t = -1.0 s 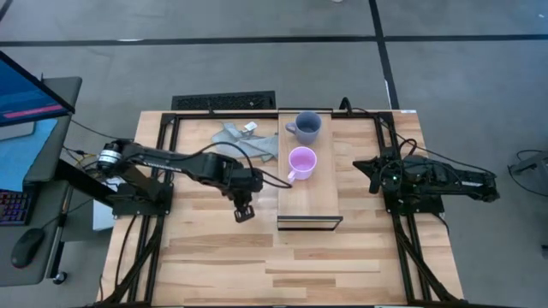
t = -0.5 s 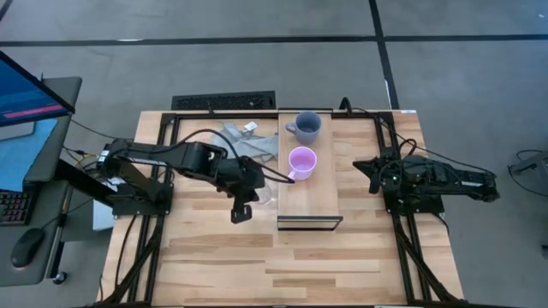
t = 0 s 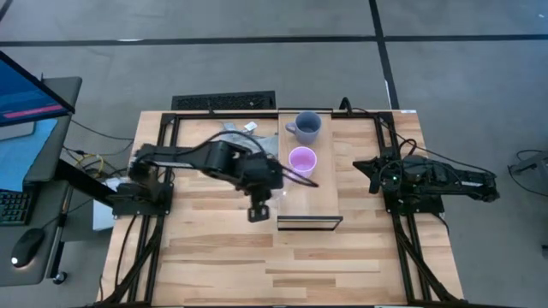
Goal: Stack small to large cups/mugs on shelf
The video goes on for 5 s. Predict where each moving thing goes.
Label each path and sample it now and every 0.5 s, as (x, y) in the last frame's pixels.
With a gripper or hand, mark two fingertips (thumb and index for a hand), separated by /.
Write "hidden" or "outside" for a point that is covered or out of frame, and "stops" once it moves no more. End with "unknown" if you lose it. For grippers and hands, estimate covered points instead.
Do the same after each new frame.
clear glass mug: (275, 192) (289, 201) (301, 200) stops
robot's left gripper: (269, 197)/(269, 197) (287, 206)/(287, 206) (297, 205)/(297, 205) (299, 204)/(299, 204) (301, 208)/(301, 208) (305, 203)/(304, 209) (296, 171)/(296, 178) (261, 138)/(263, 146) (240, 142)/(242, 149) (231, 152)/(232, 157) (226, 151)/(227, 155)

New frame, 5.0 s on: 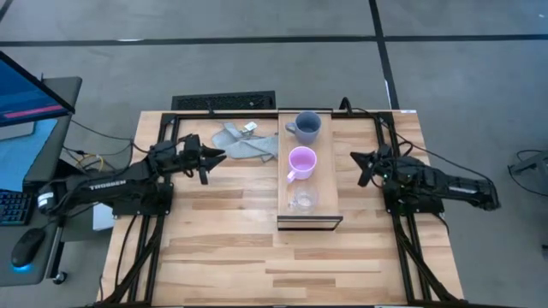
human hand: outside outside outside outside outside outside outside outside outside (3, 275)/(15, 262) (8, 262)/(21, 253)
robot's left gripper: (226, 151)/(227, 155) (222, 152)/(223, 156) (222, 156)/(223, 160) (218, 169)/(220, 171) stops

